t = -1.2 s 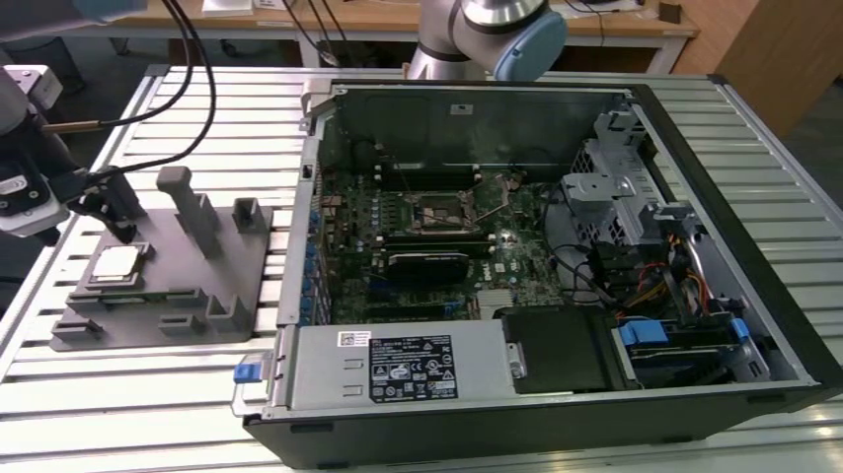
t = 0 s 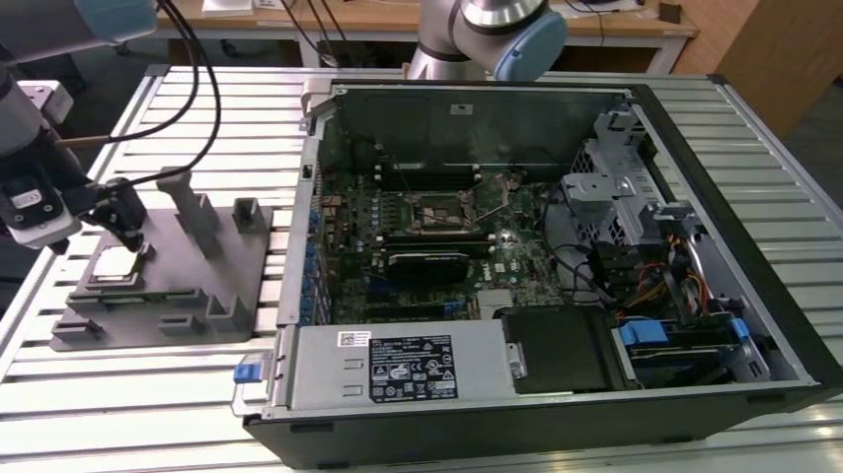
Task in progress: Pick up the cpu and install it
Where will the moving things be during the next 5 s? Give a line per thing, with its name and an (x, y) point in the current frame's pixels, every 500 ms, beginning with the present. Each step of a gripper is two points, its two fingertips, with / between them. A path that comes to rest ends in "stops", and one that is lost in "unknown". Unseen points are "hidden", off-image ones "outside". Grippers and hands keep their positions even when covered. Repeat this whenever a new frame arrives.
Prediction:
gripper: (142, 270)/(80, 275) (142, 271)/(80, 276) (143, 271)/(81, 276) (144, 272)/(82, 277) (145, 273)/(83, 278) (146, 274)/(85, 279) (147, 276)/(86, 281) (149, 278)/(88, 283) (151, 280)/(91, 284) stops

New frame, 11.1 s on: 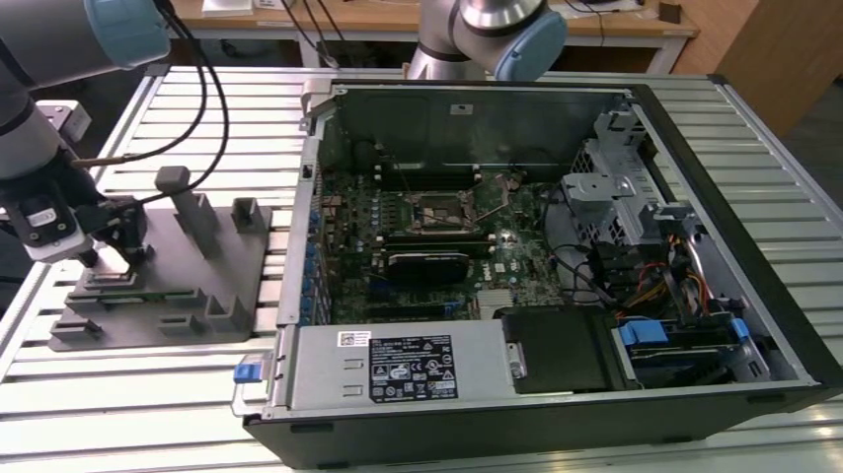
silver square CPU: (112, 260) (109, 257) (107, 255) (106, 254) (104, 252) (103, 250) (100, 247) (97, 244) (93, 239) (88, 233) (80, 225)
gripper: (143, 284)/(107, 286) (139, 279)/(101, 281) (138, 278)/(101, 280) (137, 278)/(101, 280) (136, 276)/(98, 278) (134, 274)/(97, 275) (132, 271)/(94, 273) (131, 269)/(93, 271) (127, 265)/(88, 267) (122, 259)/(83, 261) (116, 251)/(76, 253)

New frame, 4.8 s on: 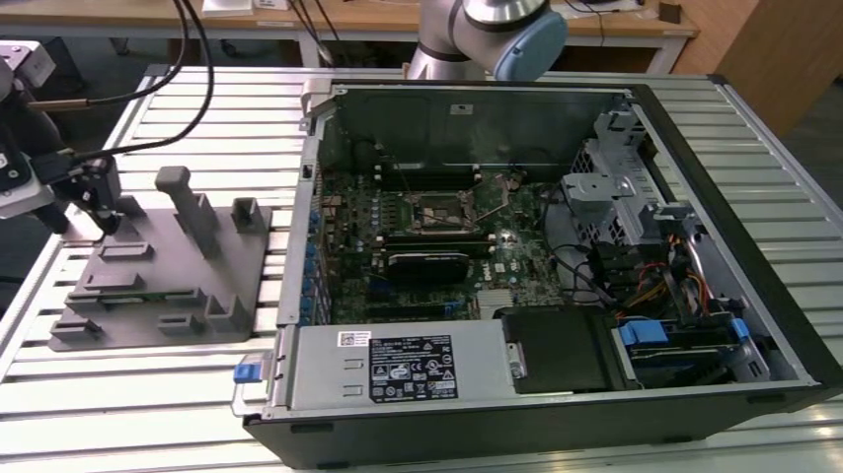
silver square CPU: (83, 229) (75, 219) (68, 211) (62, 202) (57, 196) (51, 189) (46, 184) (43, 180) (40, 177) stops
gripper: (119, 255)/(79, 257) (112, 246)/(71, 247) (106, 238)/(64, 239) (101, 231)/(59, 233) (97, 225)/(54, 227) (92, 219)/(49, 221) (89, 214)/(44, 216) (85, 210)/(40, 211) stops

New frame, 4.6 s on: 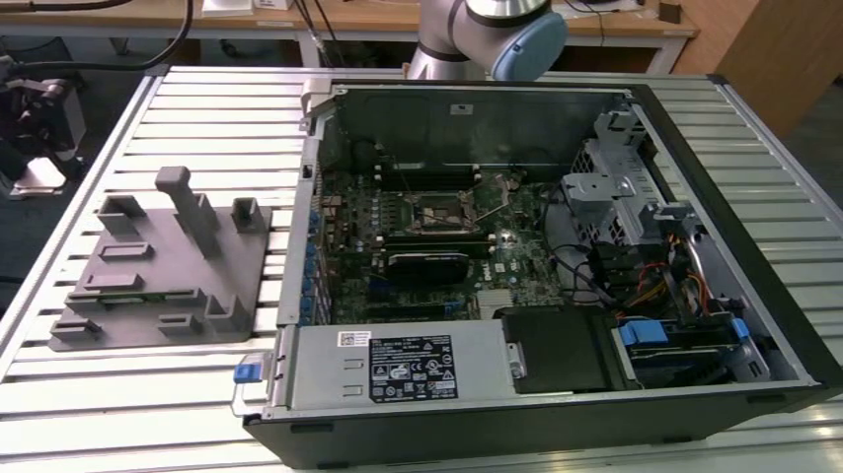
silver square CPU: (38, 176) (37, 174) (35, 172) (34, 169) (31, 165) (27, 160) (24, 155) (18, 146) (10, 133) (4, 119) (0, 108)
gripper: (82, 206)/(37, 208) (81, 205)/(36, 207) (80, 204)/(35, 205) (80, 202)/(34, 203) (76, 198)/(30, 199) (72, 193)/(25, 194) (69, 189)/(22, 190) (64, 182)/(16, 183) (55, 171)/(6, 172) (45, 158)/outside (34, 143)/outside

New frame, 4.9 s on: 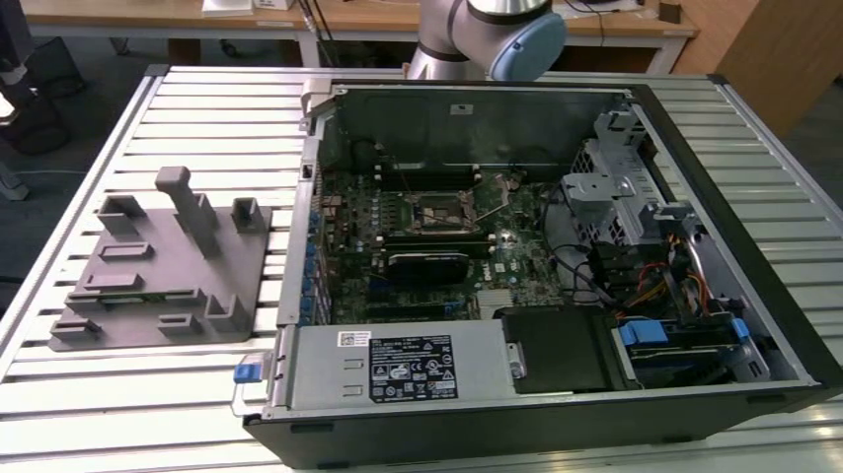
silver square CPU: (0, 108) hidden hidden hidden (0, 92) (1, 91) (2, 90) (3, 89) (8, 88) (16, 88) (22, 88)
gripper: (36, 146)/outside (26, 133)/outside (25, 131)/outside (25, 131)/outside (29, 131)/outside (33, 130)/outside (38, 130)/outside (43, 130)/outside (50, 130)/outside (58, 130)/(4, 130) (66, 129)/(13, 130)

